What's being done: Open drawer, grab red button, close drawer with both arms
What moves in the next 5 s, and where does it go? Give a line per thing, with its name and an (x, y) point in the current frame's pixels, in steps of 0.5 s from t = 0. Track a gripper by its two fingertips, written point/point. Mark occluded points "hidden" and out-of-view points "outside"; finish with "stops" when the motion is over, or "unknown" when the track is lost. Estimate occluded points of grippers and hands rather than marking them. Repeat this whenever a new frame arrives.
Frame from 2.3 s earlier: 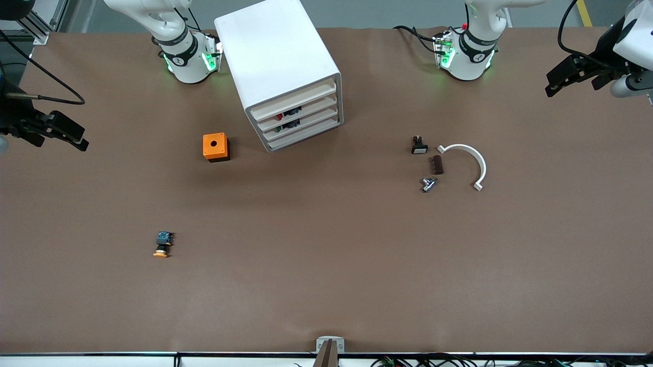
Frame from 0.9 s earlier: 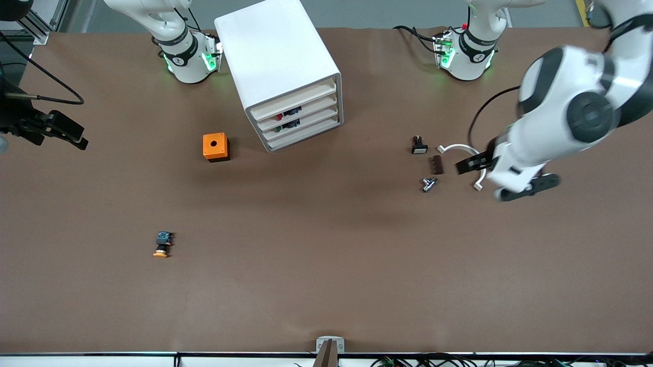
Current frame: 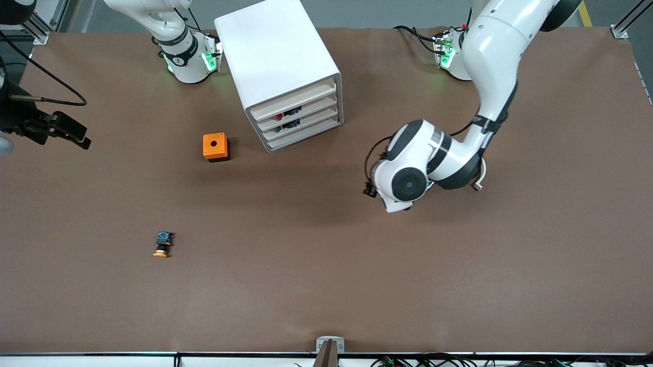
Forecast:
red push button: (289, 113) (289, 113) (289, 113) (289, 113) (289, 113) (297, 126) (305, 142) (307, 148) stops
white drawer: (286, 93) (286, 93) (286, 93) (286, 93) (286, 93) (294, 106) (302, 122) (304, 127) stops
robot's left gripper: (368, 182)/(381, 156) (334, 160)/(337, 134) (324, 134)/(323, 115) (316, 121)/(314, 107) (308, 109)/(306, 101) (315, 122)/(314, 119) (327, 147)/(327, 143) (339, 169)/(338, 152) (382, 198)/(382, 175) (424, 210)/(422, 184) (430, 213)/(435, 180)
robot's right gripper: (48, 141)/(88, 146) (49, 141)/(88, 145) (49, 141)/(89, 145) (51, 139)/(91, 143) (68, 141)/(105, 148) (107, 140)/(139, 153) (174, 142)/(201, 162) (251, 142)/(273, 165) (288, 142)/(304, 161) (299, 137)/(313, 154) (305, 141)/(313, 150)

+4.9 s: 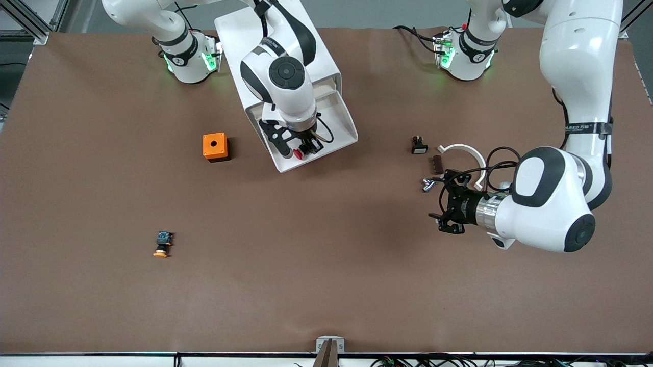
red push button: (307, 148) (303, 154) (256, 182) (191, 218) (176, 241) (185, 242) stops
white drawer: (304, 127) (304, 127) (304, 127) (304, 127) (304, 127) (293, 106) (286, 94) stops
robot's left gripper: (431, 213)/(434, 180) (415, 219)/(426, 188) (381, 219)/(402, 197) (336, 205)/(360, 189) (312, 178)/(336, 164) (296, 154)/(319, 140) (289, 142)/(311, 128) (302, 169)/(324, 152) (386, 224)/(410, 202) (474, 216)/(505, 195) (554, 164)/(596, 150)
robot's right gripper: (305, 140)/(313, 150) (302, 146)/(310, 155) (252, 175)/(263, 181) (186, 213)/(198, 216) (170, 236)/(182, 238) (184, 238)/(195, 239) (178, 243)/(196, 245) (135, 247)/(164, 248) (76, 213)/(113, 213) (33, 162)/(75, 164) (39, 155)/(80, 156)

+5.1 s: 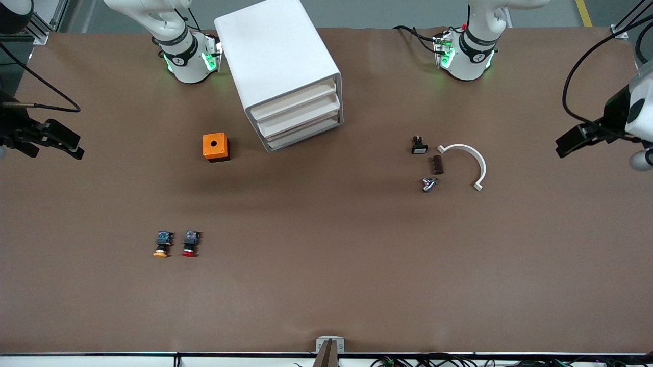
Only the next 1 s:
robot's left gripper: (560, 155)/(602, 141) (558, 115)/(600, 106) (555, 99)/(597, 93)

